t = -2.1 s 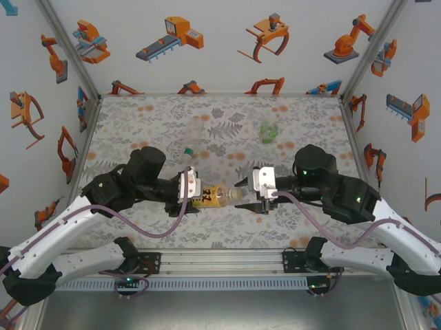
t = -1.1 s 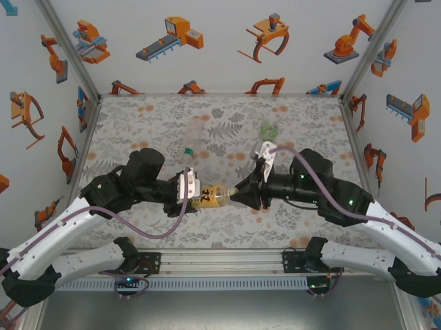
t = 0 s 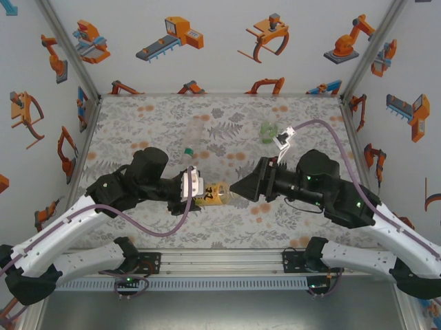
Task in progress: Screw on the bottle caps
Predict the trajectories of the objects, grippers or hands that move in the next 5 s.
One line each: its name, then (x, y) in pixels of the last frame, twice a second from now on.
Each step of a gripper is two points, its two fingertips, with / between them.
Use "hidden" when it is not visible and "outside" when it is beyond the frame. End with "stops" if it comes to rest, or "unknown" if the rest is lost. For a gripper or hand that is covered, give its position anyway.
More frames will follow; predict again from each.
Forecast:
robot's right gripper: (236, 171)/(246, 170) (235, 203)/(235, 183) (232, 202)/(231, 188) (231, 200)/(230, 188) (230, 180)/(234, 178) (236, 179)/(240, 185) (242, 169)/(250, 159) (235, 200)/(234, 179) (233, 199)/(232, 182) (230, 196)/(229, 184) (232, 179)/(237, 176)

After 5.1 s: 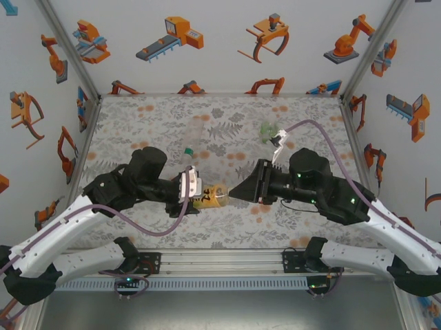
yellow-labelled bottle: (210, 196) (211, 195) (213, 196) (214, 196) (213, 197) (212, 197) (212, 196) (218, 187) (229, 164) (243, 137) (249, 131)
pale yellow bottle cap: hidden (233, 192) (236, 193) (237, 194) (236, 195) (235, 195) (234, 193) (237, 178) (239, 148) (251, 120) (254, 115)
robot's left gripper: (206, 191)/(206, 208) (207, 191)/(206, 207) (209, 191)/(209, 208) (210, 191)/(209, 209) (210, 192)/(209, 209) (208, 192)/(207, 209) (208, 192)/(207, 209) (207, 183)/(208, 208) (201, 179)/(205, 203) (193, 177)/(200, 200) (190, 175)/(200, 196)
robot's right gripper: (235, 177)/(240, 178) (236, 175)/(241, 179) (233, 181)/(241, 167) (233, 199)/(232, 180) (231, 200)/(230, 187) (229, 184)/(233, 176) (237, 175)/(242, 180) (240, 163)/(247, 168) (238, 133)/(247, 134) (247, 107)/(255, 107) (250, 102)/(258, 102)

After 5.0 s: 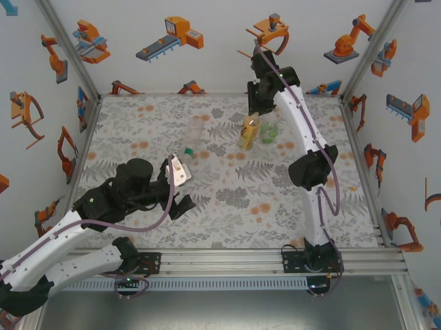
robot's left gripper: (190, 175)/(200, 196) (191, 175)/(201, 196) (192, 176)/(202, 196) (192, 176)/(202, 196) (192, 176)/(202, 196) (192, 176)/(202, 196) (184, 165)/(200, 184) (178, 133)/(198, 137) (184, 119)/(204, 122) (188, 124)/(207, 128) (193, 121)/(208, 125)
robot's right gripper: (251, 102)/(258, 102) (248, 97)/(256, 97) (246, 98)/(254, 97) (244, 99)/(252, 98) (243, 98)/(251, 96) (242, 98)/(253, 96) (245, 93)/(257, 91) (260, 113)/(276, 111) (259, 141)/(285, 140) (263, 153)/(288, 153) (265, 155)/(289, 155)

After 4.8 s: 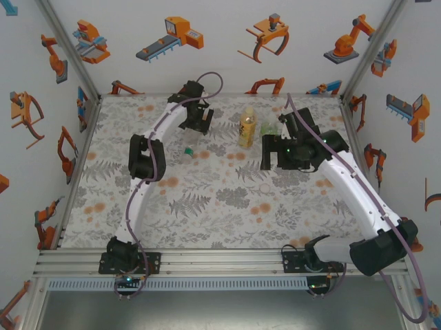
clear bottle with green and white label: (192, 138) (189, 138) (186, 138) (191, 136) (197, 133) (197, 130) (205, 138) (219, 154) (219, 155) (216, 156) (213, 158)
robot's left gripper: (192, 121)/(209, 125) (195, 122)/(207, 125) (191, 109)/(204, 111) (193, 107)/(204, 109) (198, 91)/(202, 96) (195, 86)/(197, 95) (184, 94)/(191, 108) (173, 116)/(185, 131) (188, 140)/(199, 153) (198, 155)/(210, 172) (203, 160)/(212, 172)
robot's right gripper: (263, 154)/(287, 155) (267, 155)/(291, 155) (265, 148)/(284, 149) (240, 134)/(251, 136) (210, 128)/(213, 117) (203, 128)/(203, 118) (208, 143)/(212, 130) (218, 164)/(221, 146) (216, 171)/(210, 160) (210, 175)/(201, 166) (207, 176)/(197, 169)

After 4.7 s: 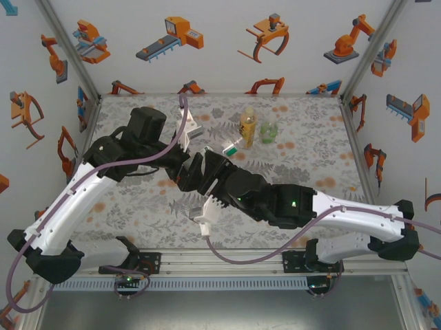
clear bottle with green and white label: (214, 158) (213, 158) (206, 156) (197, 155) (199, 154) (201, 154) (201, 154) (201, 154) (201, 154) (203, 156) (203, 172)
translucent bottle cap: hidden hidden hidden (265, 188) (265, 188) (265, 188) (265, 188) (265, 188) (265, 187) (265, 181) (254, 173)
robot's left gripper: (200, 156)/(212, 172) (204, 160)/(212, 172) (196, 160)/(205, 171) (190, 160)/(199, 172) (192, 159)/(200, 172) (194, 160)/(202, 172) (194, 160)/(202, 172) (194, 160)/(202, 172) (195, 160)/(203, 172) (196, 162)/(204, 175) (198, 172)/(203, 187)
robot's right gripper: (208, 176)/(199, 167) (207, 176)/(197, 168) (220, 174)/(213, 160) (251, 145)/(265, 128) (256, 159)/(276, 155) (259, 175)/(274, 175) (259, 180)/(270, 181) (260, 177)/(271, 178) (260, 177)/(270, 177) (260, 170)/(270, 170) (252, 157)/(260, 155)

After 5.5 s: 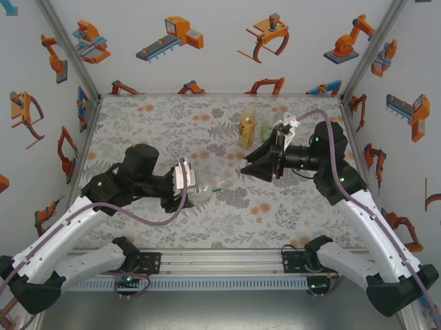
translucent bottle cap: (244, 165) (237, 178) (234, 183) (232, 183) (231, 183) (230, 184) (229, 186) (229, 187) (228, 187) (227, 185) (227, 183)
robot's right gripper: (243, 157)/(245, 148) (237, 173)/(236, 162) (232, 179)/(231, 167) (229, 180)/(228, 168) (228, 177)/(228, 166) (229, 167)/(233, 164) (233, 168)/(237, 175) (232, 162)/(241, 169) (229, 165)/(240, 153) (231, 192)/(229, 171) (228, 187)/(226, 175)

